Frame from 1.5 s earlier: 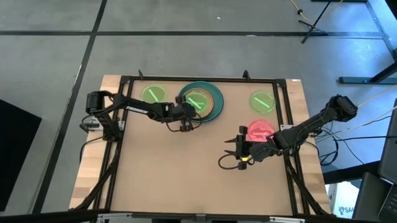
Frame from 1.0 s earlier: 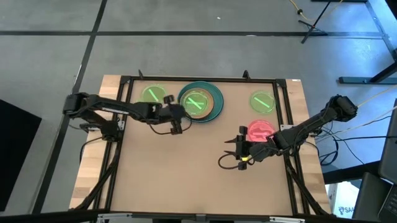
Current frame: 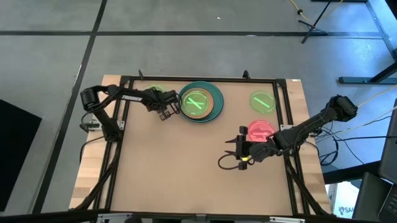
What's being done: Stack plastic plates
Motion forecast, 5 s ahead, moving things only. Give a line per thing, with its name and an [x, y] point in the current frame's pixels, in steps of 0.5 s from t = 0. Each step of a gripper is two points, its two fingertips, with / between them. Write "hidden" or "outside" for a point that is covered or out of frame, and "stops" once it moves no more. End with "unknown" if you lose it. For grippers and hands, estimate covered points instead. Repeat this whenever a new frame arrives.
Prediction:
translucent green plate: [156, 95] [162, 91] [168, 88] [180, 94] [195, 102] stops
translucent pink plate: [261, 132] [261, 132] [261, 132] [261, 132] [261, 132] [261, 132] [261, 132] [258, 130] [239, 127] [215, 118] [199, 105]
robot's left gripper: [159, 102]/[161, 106] [160, 102]/[160, 102] [167, 99]/[167, 99] [192, 109]/[192, 109] [193, 109]/[194, 112] [195, 128]/[195, 132] [189, 157]/[188, 161] stops
robot's right gripper: [225, 150]/[225, 143] [225, 150]/[225, 143] [225, 149]/[225, 142] [225, 150]/[225, 142] [225, 150]/[225, 142] [234, 150]/[235, 143] [249, 148]/[252, 142] [253, 141]/[255, 138] [245, 137]/[245, 136] [217, 131]/[217, 131] [199, 113]/[199, 113]

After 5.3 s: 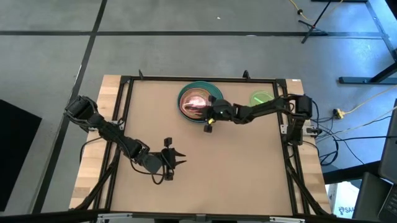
translucent green plate: [262, 102] [262, 102] [262, 102] [262, 102] [261, 101] [254, 98] [222, 92] [201, 96] [200, 96] [199, 101] [198, 101]
robot's left gripper: [186, 156]/[186, 160] [186, 155]/[186, 159] [183, 144]/[183, 148] [179, 145]/[179, 149] [179, 145]/[179, 149] [179, 145]/[179, 149] [180, 142]/[180, 146] [177, 136]/[177, 140] [176, 135]/[176, 139] [176, 134]/[176, 137] [172, 123]/[172, 123]
robot's right gripper: [196, 114]/[196, 113] [215, 115]/[216, 109] [242, 113]/[245, 108] [250, 110]/[254, 106] [253, 107]/[255, 106] [251, 104]/[251, 104] [224, 99]/[224, 99] [202, 107]/[202, 107] [200, 107]/[201, 106] [205, 113]/[206, 106] [227, 116]/[228, 112]

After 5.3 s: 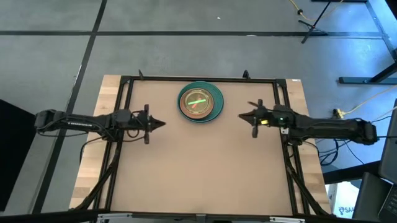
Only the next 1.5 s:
robot's left gripper: [166, 124]/[166, 124] [160, 121]/[160, 121] stops
robot's right gripper: [238, 116]/[238, 116] [248, 113]/[248, 113] [249, 117]/[249, 117] [248, 118]/[248, 117]

